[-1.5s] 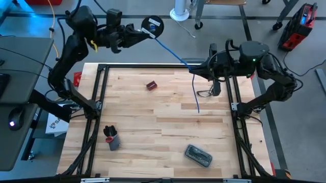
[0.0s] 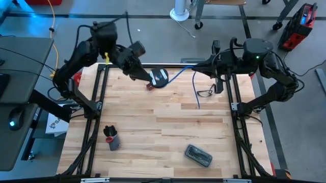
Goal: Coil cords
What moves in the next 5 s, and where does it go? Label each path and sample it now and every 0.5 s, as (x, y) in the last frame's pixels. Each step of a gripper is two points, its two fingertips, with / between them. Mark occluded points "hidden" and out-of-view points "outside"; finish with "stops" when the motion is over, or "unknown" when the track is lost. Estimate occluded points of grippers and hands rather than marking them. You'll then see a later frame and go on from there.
black cord spool: (158, 77) (168, 86) (177, 95) (179, 94) (181, 86) (181, 74) (180, 53) (178, 47) (177, 47) (179, 45) (180, 50)
blue cord: (190, 79) (187, 82) (185, 86) (187, 81) (180, 99) (161, 96) (172, 78) (165, 70) (160, 72) (166, 76) (167, 85)
robot's left gripper: (152, 80)/(152, 80) (166, 92)/(166, 92) (170, 98)/(170, 98) (170, 95)/(170, 95) (172, 85)/(172, 85) (170, 80)/(170, 80) (176, 61)/(176, 61) (171, 53)/(171, 53) (174, 59)/(174, 59) (176, 55)/(176, 55) (177, 60)/(177, 60)
robot's right gripper: (192, 68)/(192, 68) (191, 66)/(191, 66) (183, 71)/(183, 71) (182, 69)/(182, 59) (182, 57)/(184, 50) (193, 46)/(195, 40) (200, 50)/(199, 44) (192, 47)/(194, 40) (186, 53)/(187, 45) (194, 52)/(195, 43) (189, 52)/(190, 44)

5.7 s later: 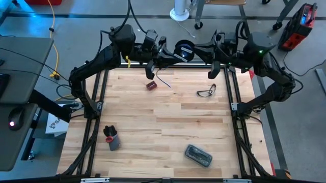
black cord spool: (184, 51) (191, 49) (182, 61) (178, 64) (178, 63) (177, 61) (169, 50) (160, 37) stops
blue cord: (162, 73) (178, 83) (170, 80) (165, 89) (166, 88) (164, 88) (159, 82) (152, 76) (152, 78) (151, 80) (151, 74)
robot's left gripper: (181, 60)/(181, 60) (179, 63)/(178, 67) (174, 59)/(172, 65) (174, 63)/(172, 71) (174, 64)/(174, 68) (174, 66)/(174, 66) (165, 58)/(165, 58) (153, 40)/(153, 40) stops
robot's right gripper: (189, 48)/(189, 47) (196, 45)/(196, 45) (187, 56)/(187, 56) (183, 60)/(183, 60) (183, 59)/(183, 59) (183, 56)/(183, 56) (193, 47)/(197, 38) (168, 66)/(167, 57) (152, 73)/(151, 64) (149, 70)/(150, 61) (149, 75)/(149, 67)

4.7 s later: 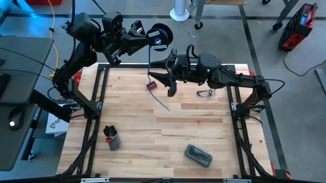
black cord spool: (159, 37) (160, 37) (160, 37) (160, 35) (155, 31) (152, 35) (149, 41) (147, 48) (148, 41) (152, 40) (155, 40)
blue cord: (151, 81) (151, 75) (152, 78) (151, 79) (161, 78) (156, 73) (147, 68) (137, 63) (143, 69) (130, 74) (164, 77)
robot's left gripper: (152, 40)/(152, 40) (152, 40)/(152, 40) (152, 40)/(152, 40) (152, 39)/(152, 39) (149, 34)/(149, 34) (144, 42)/(144, 42) (144, 65)/(144, 65) (143, 54)/(143, 54) (139, 40)/(139, 40) (144, 41)/(144, 41) (145, 39)/(145, 39)
robot's right gripper: (149, 72)/(150, 64) (149, 75)/(149, 68) (149, 72)/(149, 68) (149, 72)/(149, 71) (159, 72)/(159, 72) (172, 71)/(172, 71) (172, 74)/(172, 74) (172, 74)/(172, 73) (160, 77)/(160, 68) (148, 77)/(149, 68) (148, 77)/(149, 69)

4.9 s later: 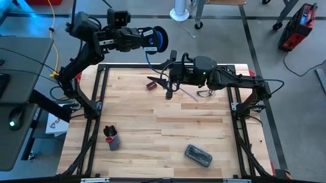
blue cord: (165, 77) (161, 77) (153, 77) (141, 78) (153, 80) (152, 80) (150, 80) (148, 80) (148, 84) stops
robot's right gripper: (148, 77)/(149, 68) (148, 77)/(149, 70) (148, 77)/(149, 70) (148, 74)/(149, 71) (148, 75)/(149, 68) (148, 73)/(149, 69) (147, 76)/(149, 68) (144, 79)/(145, 71) (144, 79)/(145, 73) (144, 82)/(144, 77) (144, 79)/(145, 76)

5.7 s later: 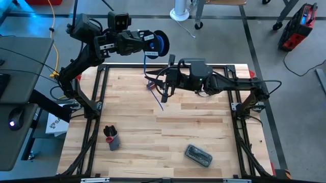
black cord spool: (156, 44) (158, 44) (160, 44) (161, 45) (162, 43) (161, 43) (153, 56) (150, 75) (161, 96) (172, 98) (176, 92)
blue cord: (149, 83) (150, 83) (150, 82) (151, 84) (163, 84) (173, 85) (178, 84) (179, 84) (177, 87) (177, 89) (180, 89)
robot's left gripper: (147, 44)/(147, 44) (148, 43)/(148, 43) (151, 45)/(151, 45) (151, 45)/(151, 45) (152, 38)/(152, 38) (155, 41)/(155, 41) (147, 54)/(147, 54) (145, 72)/(145, 72) (156, 91)/(156, 91) (169, 96)/(169, 96) (171, 87)/(171, 87)
robot's right gripper: (145, 76)/(146, 73) (146, 78)/(147, 74) (146, 78)/(147, 74) (146, 79)/(146, 77) (159, 81)/(159, 81) (174, 82)/(174, 82) (178, 81)/(178, 81) (179, 79)/(179, 79) (177, 74)/(177, 74) (173, 76)/(173, 76) (177, 76)/(177, 76)

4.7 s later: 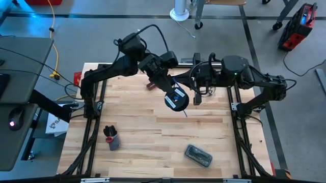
black cord spool: (177, 99) (176, 88) (177, 81) (173, 72) (169, 62) (169, 53) (173, 50) (169, 42) (168, 41) (168, 39) (161, 39)
blue cord: (177, 89) (182, 88) (175, 96) (167, 94) (162, 93) (160, 90) (157, 87) (164, 84) (167, 86) (167, 78) (158, 70)
robot's left gripper: (172, 94)/(172, 94) (172, 83)/(172, 83) (171, 75)/(171, 75) (166, 69)/(166, 69) (161, 60)/(161, 60) (158, 49)/(158, 49) (164, 46)/(164, 46) (162, 37)/(162, 37) (160, 41)/(160, 41) (161, 38)/(161, 38) (149, 35)/(149, 35)
robot's right gripper: (172, 78)/(172, 78) (179, 72)/(179, 72) (176, 73)/(176, 73) (166, 72)/(166, 72) (159, 74)/(159, 74) (160, 70)/(160, 70) (156, 72)/(156, 72) (160, 73)/(160, 73) (165, 75)/(165, 75) stops

